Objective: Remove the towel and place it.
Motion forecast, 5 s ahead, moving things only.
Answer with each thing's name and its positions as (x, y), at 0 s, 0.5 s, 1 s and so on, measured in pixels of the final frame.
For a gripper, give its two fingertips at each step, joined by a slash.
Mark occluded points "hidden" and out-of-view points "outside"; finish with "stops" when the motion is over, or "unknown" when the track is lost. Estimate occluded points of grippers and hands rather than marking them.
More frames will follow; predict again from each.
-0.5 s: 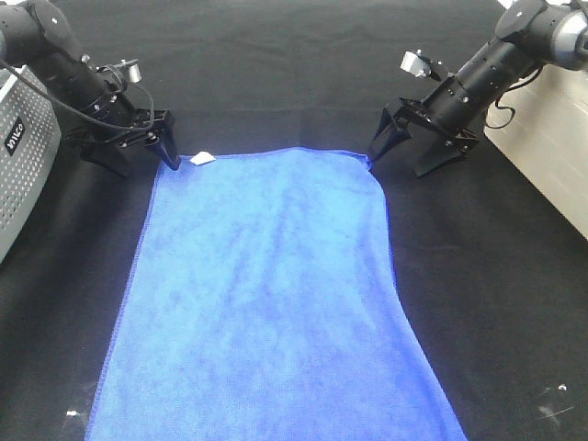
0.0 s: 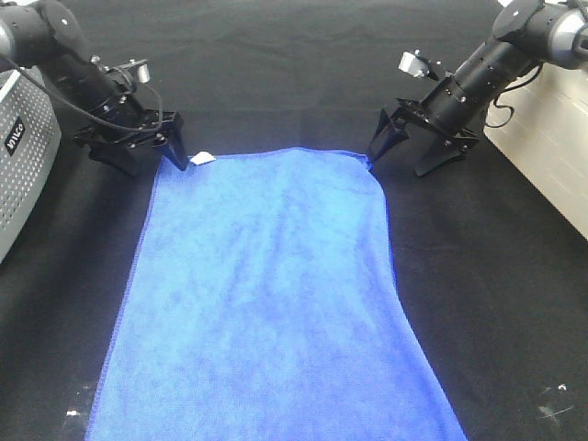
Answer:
blue towel: (269, 308) (269, 308) (269, 308) (269, 308) (270, 308) (277, 304) (283, 291) (284, 277) (283, 269) (283, 271) (283, 278)
left gripper: (134, 175)/(183, 169) (152, 173)/(196, 170) (169, 172)/(209, 171) (182, 173)/(211, 174) (193, 176)/(205, 178) (201, 168)/(207, 170) (202, 132)/(208, 132) (199, 101)/(204, 101) (196, 85)/(202, 85) (195, 94)/(201, 94) (195, 105)/(201, 105)
right gripper: (371, 161)/(418, 175) (358, 163)/(399, 171) (344, 165)/(380, 166) (344, 167)/(368, 166) (352, 169)/(362, 168) (361, 155)/(366, 154) (364, 120)/(370, 120) (364, 91)/(369, 91) (364, 78)/(369, 78) (363, 77)/(369, 77) (361, 88)/(367, 88)

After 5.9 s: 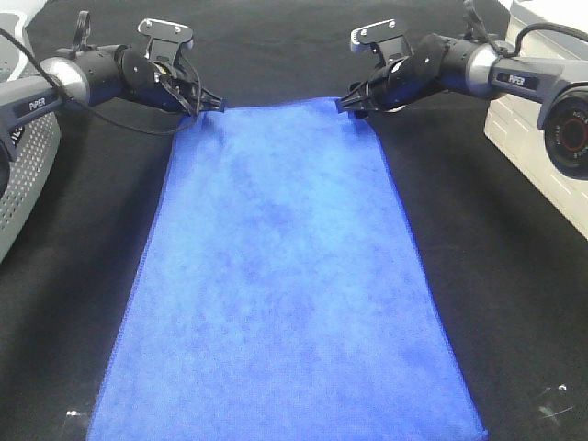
left gripper: (195, 118)/(201, 118) (192, 111)/(202, 111) (197, 125)/(207, 123) (143, 85)/(185, 89) outside outside outside outside outside outside outside
right gripper: (356, 117)/(362, 117) (364, 108)/(373, 110) (360, 115)/(370, 117) (372, 77)/(411, 78) outside outside outside outside outside outside outside

